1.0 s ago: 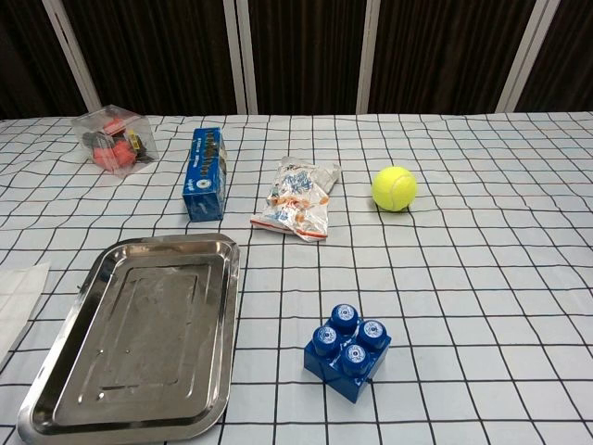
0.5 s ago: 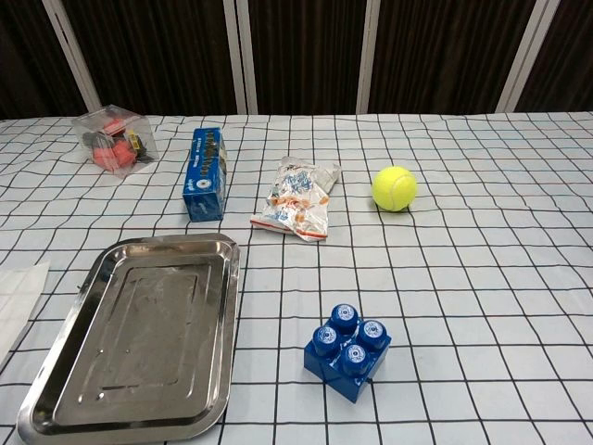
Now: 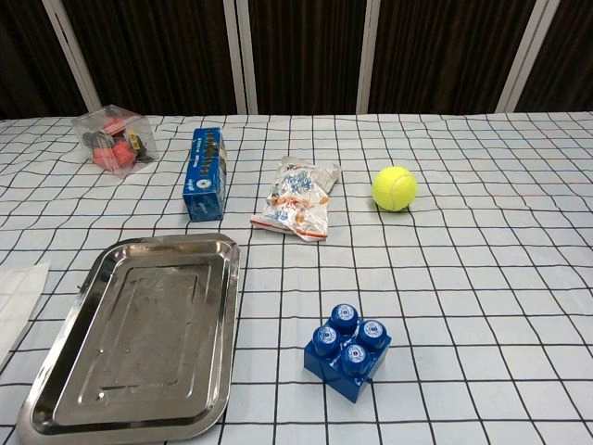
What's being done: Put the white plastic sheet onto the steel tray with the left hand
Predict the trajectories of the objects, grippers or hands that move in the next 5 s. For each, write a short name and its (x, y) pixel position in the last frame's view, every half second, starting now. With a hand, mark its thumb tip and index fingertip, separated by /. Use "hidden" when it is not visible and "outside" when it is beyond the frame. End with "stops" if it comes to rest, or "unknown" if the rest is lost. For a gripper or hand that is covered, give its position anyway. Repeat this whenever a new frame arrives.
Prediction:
white plastic sheet: (9, 311) (9, 311) (9, 311) (9, 311) (7, 311) (8, 312) (9, 303) (9, 278) (102, 239) (138, 297) (133, 330)
left robot hand: outside outside outside outside outside outside outside outside (83, 187)/(86, 183) (62, 315)/(66, 312) (46, 379)/(60, 371)

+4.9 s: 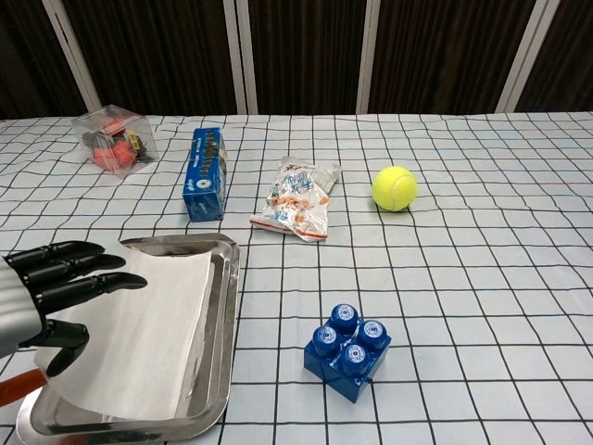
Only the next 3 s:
white plastic sheet: (132, 330) (137, 331) (139, 332) (139, 332) (139, 332) (139, 332) (148, 329)
left robot hand: (44, 375)/(50, 374) (53, 392)/(99, 358) (11, 406)/(119, 308) (0, 415)/(84, 306) (0, 443)/(104, 351) (20, 442)/(130, 378) (39, 443)/(143, 379)

